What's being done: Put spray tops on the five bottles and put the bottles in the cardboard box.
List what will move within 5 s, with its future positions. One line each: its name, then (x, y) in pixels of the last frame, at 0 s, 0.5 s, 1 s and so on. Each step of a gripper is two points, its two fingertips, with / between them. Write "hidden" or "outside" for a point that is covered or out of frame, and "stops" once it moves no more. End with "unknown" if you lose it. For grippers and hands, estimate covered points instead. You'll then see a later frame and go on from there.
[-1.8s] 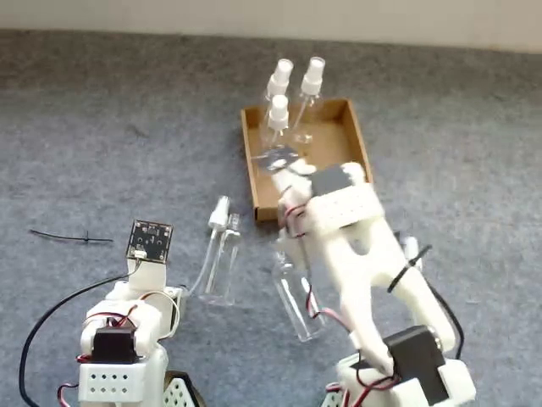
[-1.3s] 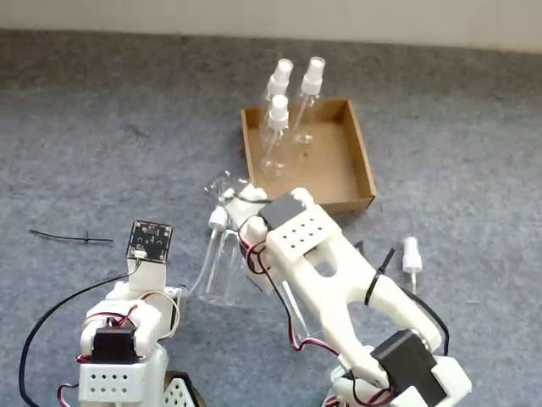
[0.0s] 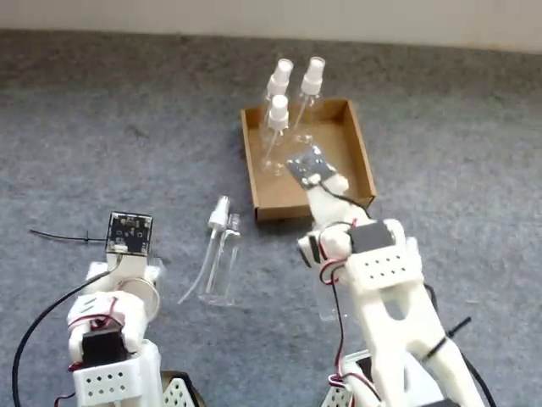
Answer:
clear plastic bottle: (324, 277) (323, 284) (330, 293) hidden hidden hidden hidden hidden (460, 282) (460, 282) hidden
white spray top with tube: (413, 280) (413, 280) (413, 280) (413, 280) (413, 280) (413, 280) (413, 280) (379, 282) (318, 287) (279, 299) (278, 301)
left gripper: (140, 265)/(158, 264) (142, 227)/(164, 231) (202, 233)/(222, 242) (200, 246)/(218, 254) (191, 242)/(210, 248) (182, 237)/(203, 242) (182, 237)/(203, 242) (182, 237)/(203, 242) (182, 237)/(204, 243) (188, 239)/(210, 246) (211, 249)/(234, 258)
right gripper: (308, 265)/(335, 256) (305, 273)/(334, 265) (312, 282)/(340, 273) (418, 265)/(449, 266) (430, 267)/(462, 270) (441, 270)/(475, 273) (405, 263)/(436, 263) (372, 261)/(389, 261) (301, 265)/(317, 258) (274, 277)/(291, 271) (336, 272)/(360, 272)

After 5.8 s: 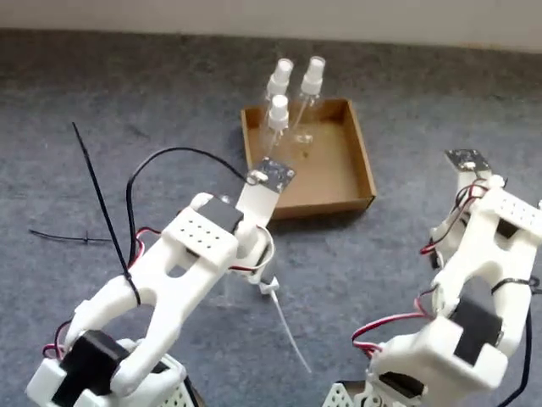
white spray top with tube: (277, 304) (277, 304) (276, 303) (268, 303) (254, 306) (241, 308) (239, 310) (235, 314) (230, 309) (227, 290) (203, 216)
left gripper: (247, 265)/(271, 276) (244, 264)/(267, 276) (253, 269)/(275, 277) (256, 272)/(276, 278) (253, 271)/(271, 278) (250, 270)/(266, 278) (251, 272)/(266, 281) (249, 276)/(264, 285) (247, 267)/(263, 277) (257, 239)/(275, 253) (220, 156)/(240, 163)
right gripper: (435, 265)/(471, 273) (437, 264)/(474, 272) (431, 267)/(472, 273) (429, 267)/(471, 273) (428, 266)/(470, 272) (428, 266)/(469, 271) (420, 263)/(461, 268) (413, 261)/(452, 264) (412, 260)/(447, 264) (386, 226)/(422, 226) (315, 242)/(349, 231)

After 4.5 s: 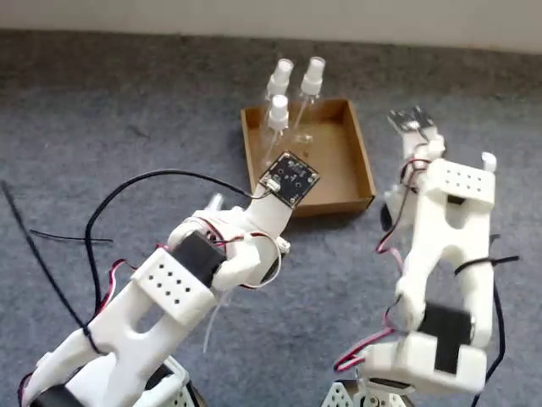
white spray top with tube: (227, 290) (203, 216) (233, 168) (270, 144) (298, 143) (297, 162) (291, 197) (287, 226) stops
left gripper: (257, 239)/(275, 253) (220, 156)/(240, 163) (251, 109)/(272, 117) (291, 85)/(311, 95) (322, 86)/(339, 97) (315, 112)/(333, 124) (301, 148)/(324, 161) (276, 173)/(302, 188) (240, 180)/(263, 194) (252, 211)/(268, 221) (274, 201)/(288, 212)
right gripper: (386, 226)/(422, 226) (315, 242)/(349, 231) (280, 238)/(318, 220) (266, 236)/(305, 215) (266, 236)/(305, 215) (266, 236)/(305, 215) (266, 236)/(305, 215) stops

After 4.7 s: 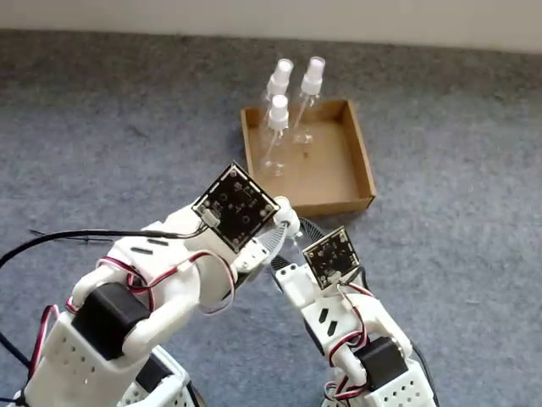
clear plastic bottle: (291, 250) (291, 250) (291, 251) (296, 246) (346, 163) (339, 131) (339, 139) stops
white spray top with tube: (289, 230) (289, 230) (290, 229) (295, 220) (355, 152) (343, 112) (343, 120) (342, 122) (344, 122) stops
left gripper: (273, 210)/(288, 223) (274, 195)/(289, 204) (285, 188)/(297, 197) (212, 165)/(238, 180) (152, 205)/(171, 208) stops
right gripper: (265, 238)/(303, 219) (265, 240)/(303, 219) (265, 241)/(303, 220) (270, 228)/(313, 213) (325, 137)/(374, 136) (318, 106)/(357, 102) (322, 116)/(357, 111) (321, 118)/(357, 114) (321, 117)/(360, 111) (322, 116)/(364, 108) (322, 114)/(368, 105)

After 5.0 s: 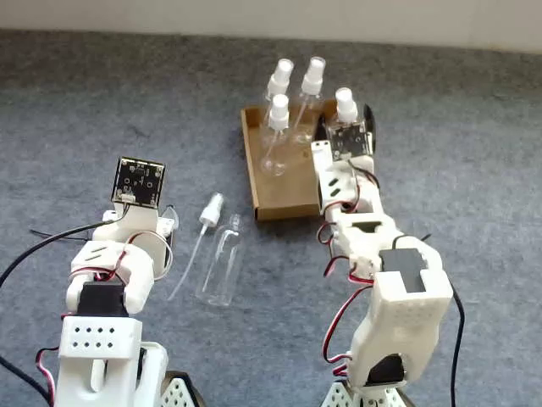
clear plastic bottle: (222, 263) (222, 263) (222, 263) (222, 263) (222, 263) (221, 263) (218, 265) (215, 266) (267, 261) (400, 244) (464, 245)
left gripper: (152, 205)/(171, 207) (152, 205)/(171, 207) (152, 205)/(171, 207) (142, 202)/(161, 203) (126, 197)/(145, 196) (106, 197)/(125, 195) (80, 206)/(100, 202) (54, 214)/(74, 209) (58, 214)/(79, 210) (94, 205)/(118, 205) (149, 205)/(173, 210)
right gripper: (322, 114)/(368, 105) (323, 102)/(369, 93) (323, 90)/(371, 81) (302, 104)/(349, 94) (267, 137)/(311, 123) (238, 171)/(279, 155) (221, 206)/(256, 191) (203, 240)/(234, 228) (250, 252)/(277, 243) (382, 245)/(412, 239) (447, 252)/(478, 250)

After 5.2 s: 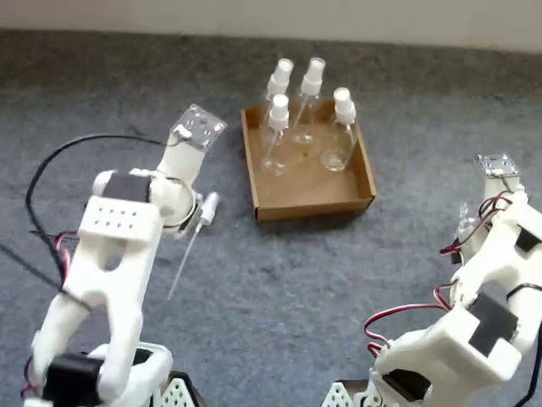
clear plastic bottle: (471, 250) (472, 252) (473, 254) (474, 256) (474, 258) hidden (476, 258) hidden hidden hidden (315, 199)
white spray top with tube: (195, 237) (200, 239) (204, 240) (203, 242) (179, 243) (172, 250) (172, 250) (172, 250) (172, 250) (163, 216) (135, 127)
left gripper: (176, 208)/(200, 214) (186, 207)/(207, 213) (195, 207)/(215, 212) (199, 206)/(217, 211) (184, 205)/(201, 210) (175, 209)/(191, 214) (175, 209)/(191, 214) (175, 209)/(191, 214) (175, 209)/(191, 214) (165, 171)/(184, 176) (129, 76)/(156, 84)
right gripper: (456, 259)/(487, 259) (457, 262)/(489, 263) (458, 265)/(491, 268) (459, 268)/(493, 272) (457, 269)/(493, 273) (451, 261)/(489, 268) (439, 246)/(480, 252) (445, 246)/(486, 249) (444, 256)/(485, 254) (415, 206)/(452, 207) (284, 198)/(326, 180)

